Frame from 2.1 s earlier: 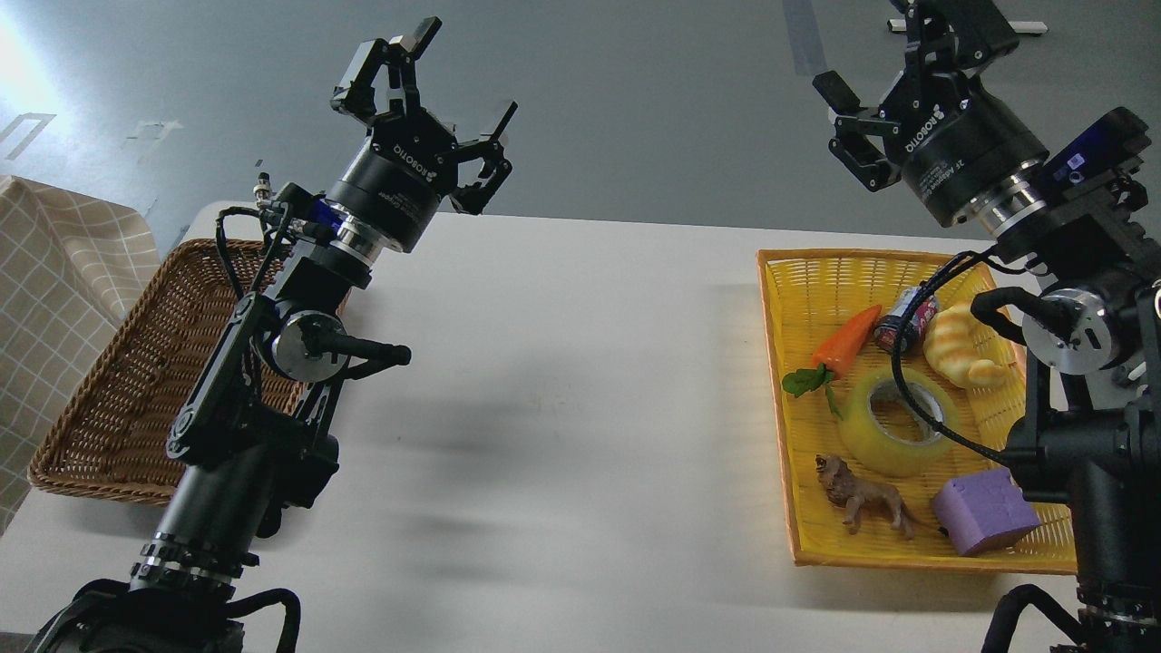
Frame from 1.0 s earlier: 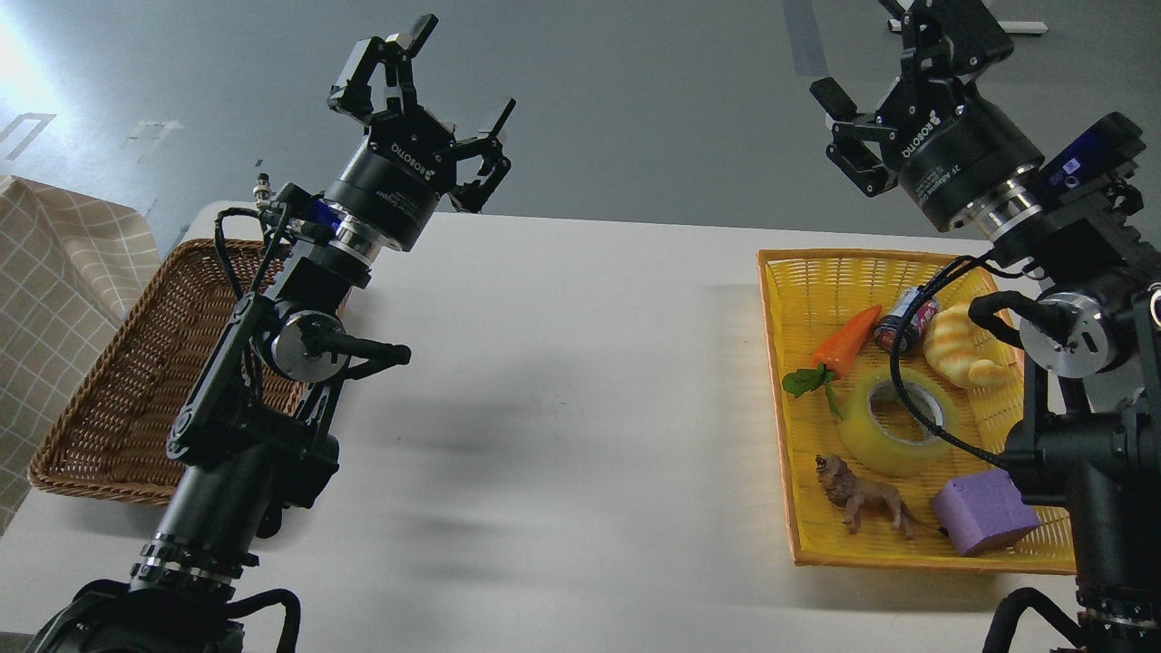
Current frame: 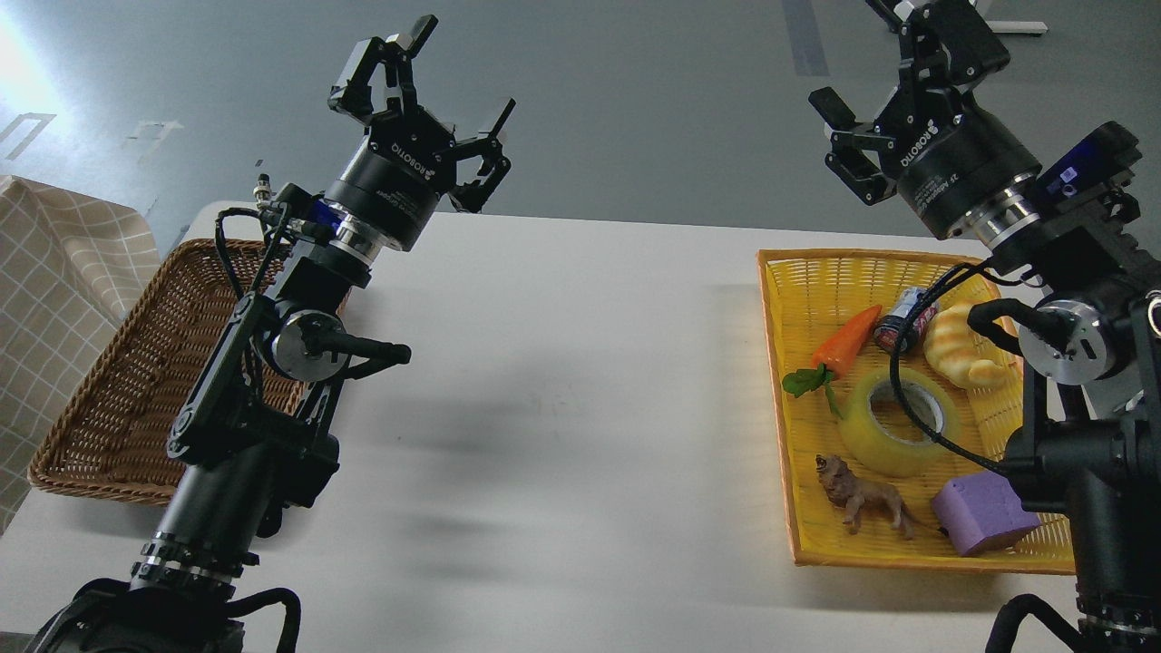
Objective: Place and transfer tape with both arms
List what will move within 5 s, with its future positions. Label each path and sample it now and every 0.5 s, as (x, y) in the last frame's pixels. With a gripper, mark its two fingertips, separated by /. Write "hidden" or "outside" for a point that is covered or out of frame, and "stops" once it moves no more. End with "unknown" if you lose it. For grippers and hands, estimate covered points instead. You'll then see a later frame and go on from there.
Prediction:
robot's left gripper: (428, 20)/(501, 95) (426, 20)/(500, 94) (425, 20)/(498, 94) (422, 20)/(496, 94) (423, 26)/(496, 100) (423, 28)/(496, 101) (417, 32)/(490, 104) (414, 30)/(488, 101) (412, 31)/(485, 103) stops
robot's right gripper: outside/(820, 84) outside/(821, 84) outside/(820, 86) outside/(827, 78) (939, 114)/(944, 184) (995, 190)/(1036, 234) (1031, 162)/(1063, 207) (1023, 209)/(1074, 245) (928, 340)/(999, 343) (930, 374)/(994, 372) (919, 401)/(977, 399)

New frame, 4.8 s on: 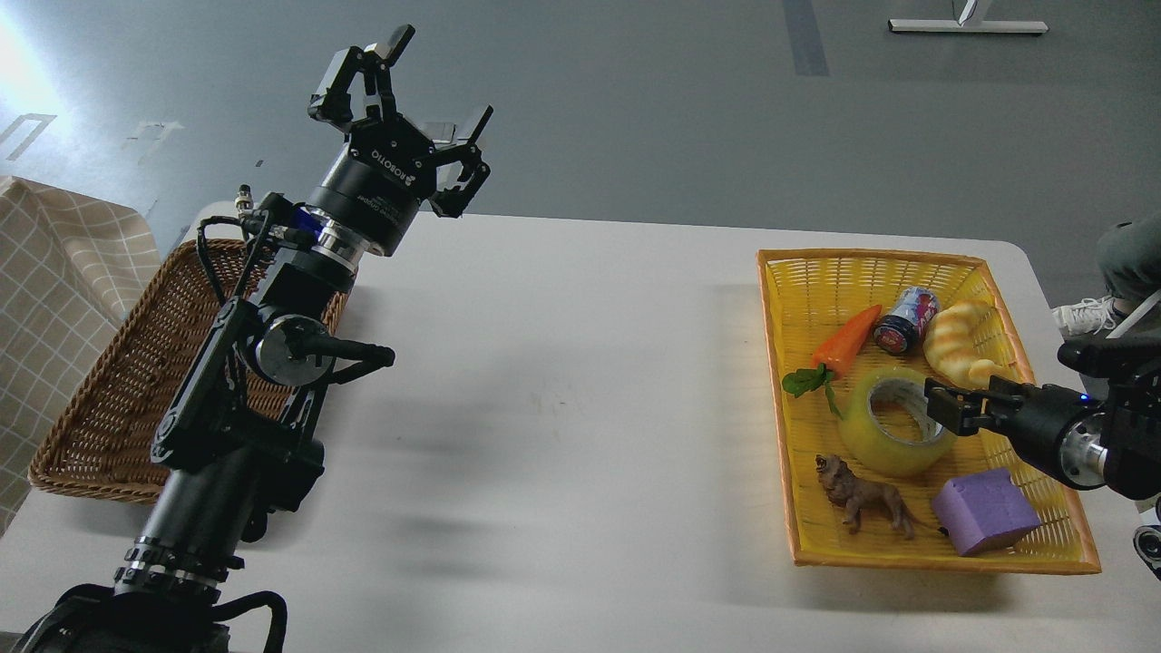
yellow tape roll: (898, 421) (898, 421) (902, 421) (897, 407) (880, 258) (689, 253) (597, 328) (580, 376) (585, 386) (587, 393) (588, 397)
robot's left gripper: (405, 30)/(479, 102) (402, 29)/(476, 101) (394, 27)/(468, 100) (394, 28)/(468, 101) (389, 25)/(463, 98) (387, 24)/(461, 97) (374, 19)/(449, 92) (362, 16)/(440, 88) (358, 16)/(436, 88) (353, 16)/(431, 88) (342, 12)/(421, 85)
robot's right gripper: (925, 389)/(983, 387) (917, 413)/(964, 412) (934, 411)/(941, 411) (933, 402)/(937, 402) (936, 268)/(940, 268) (732, 216)/(736, 216) (598, 310)/(601, 309) (605, 354)/(608, 353) (605, 361)/(612, 358) (593, 386)/(638, 370) (593, 331)/(654, 318)

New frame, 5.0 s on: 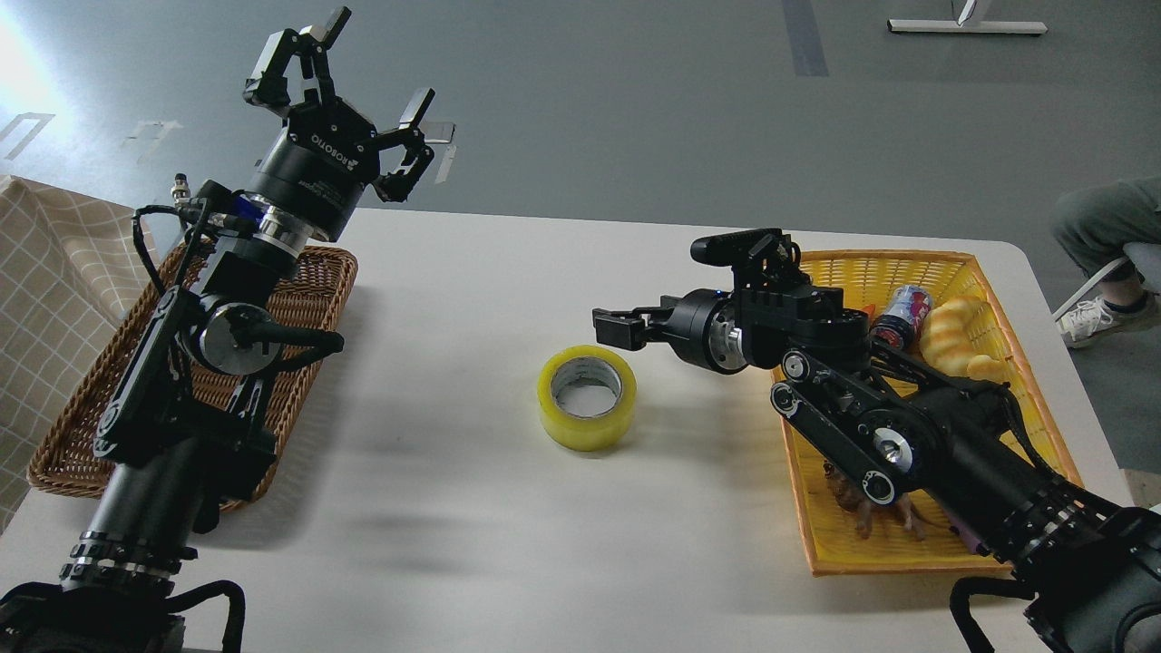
robot's left gripper: (341, 12)/(421, 85) (342, 17)/(415, 93) outside/(399, 58) (352, 31)/(430, 100) (498, 48)/(494, 96) (582, 216)/(517, 206) (561, 308)/(495, 293) (557, 332)/(493, 313) (585, 344)/(522, 321) (587, 359)/(524, 336) (597, 363)/(540, 341)
robot's right gripper: (593, 328)/(655, 316) (606, 143)/(654, 177) outside outside outside outside outside outside outside outside outside/(846, 7)

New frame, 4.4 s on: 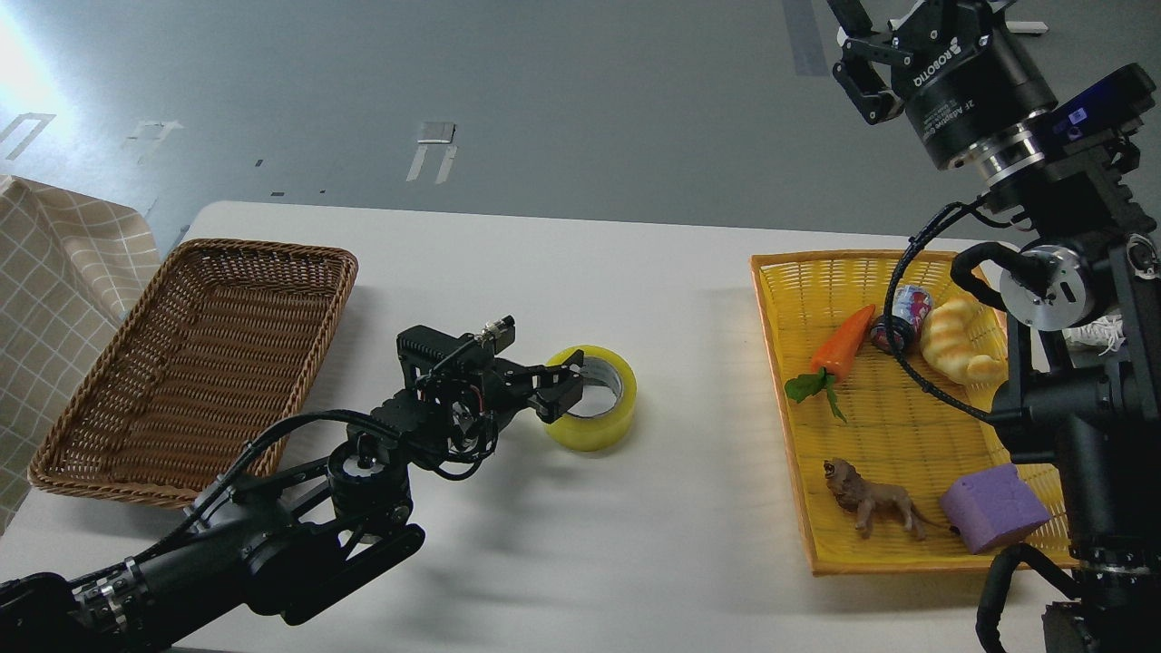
yellow tape roll: (588, 397) (588, 397) (588, 397) (591, 399) (576, 385) (461, 217) (357, 261) (253, 308) (211, 342) (218, 356) (223, 366)
robot's left gripper: (582, 357)/(519, 335) (597, 363)/(535, 340) (590, 374)/(536, 352) (567, 372)/(566, 372) (553, 352)/(553, 352) (428, 189)/(428, 189) (198, 191)/(198, 191) (189, 279)/(189, 279) (173, 318)/(173, 318) (195, 345)/(151, 337) (218, 331)/(149, 322)
robot's right gripper: outside outside/(845, 5) outside/(853, 13) outside/(857, 22) outside/(860, 31) outside/(860, 29) outside/(842, 46) outside/(834, 56) outside/(837, 71) outside/(836, 77) (899, 0)/(834, 86)

